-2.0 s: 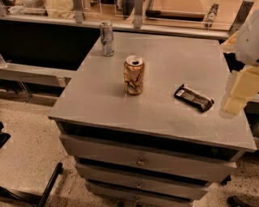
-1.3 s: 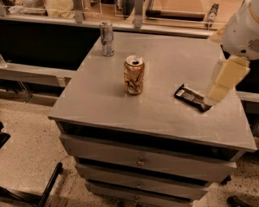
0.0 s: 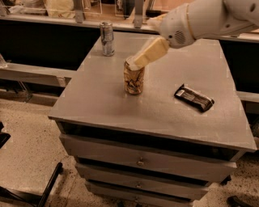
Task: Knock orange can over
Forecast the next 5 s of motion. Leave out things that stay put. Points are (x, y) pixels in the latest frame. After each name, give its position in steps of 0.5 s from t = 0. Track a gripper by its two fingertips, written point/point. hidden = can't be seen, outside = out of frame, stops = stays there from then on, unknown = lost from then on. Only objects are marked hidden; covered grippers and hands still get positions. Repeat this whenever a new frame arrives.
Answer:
robot gripper: (130, 67)/(147, 23) (127, 63)/(144, 19) (125, 66)/(143, 23) (122, 72)/(142, 30) (120, 77)/(141, 37) (124, 81)/(142, 42) (126, 85)/(141, 46) (125, 83)/(139, 48) (123, 77)/(132, 52) (122, 72)/(127, 55) (121, 72)/(126, 55)

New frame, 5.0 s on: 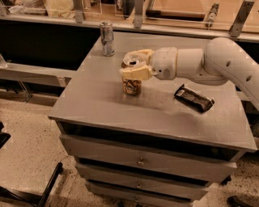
orange can: (132, 76) (129, 70) (126, 61) (120, 59) (117, 60) (119, 67) (122, 73) (119, 81) (117, 87) (116, 85) (115, 83)
robot gripper: (121, 72)/(126, 55) (117, 68)/(122, 51) (113, 61)/(117, 42) (106, 61)/(109, 41) (102, 66)/(102, 47) (107, 76)/(106, 57) (111, 84)/(110, 65) (109, 95)/(108, 74) (108, 103)/(105, 82) (111, 107)/(107, 75) (115, 111)/(109, 68)

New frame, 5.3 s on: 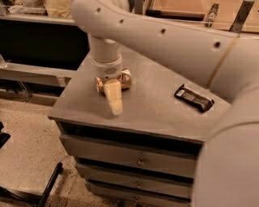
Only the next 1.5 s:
orange can: (114, 81) (124, 85) (127, 91) (126, 95)
robot gripper: (117, 113)/(110, 64) (133, 119)/(118, 70) (147, 120)/(131, 71) (156, 118)/(142, 70)

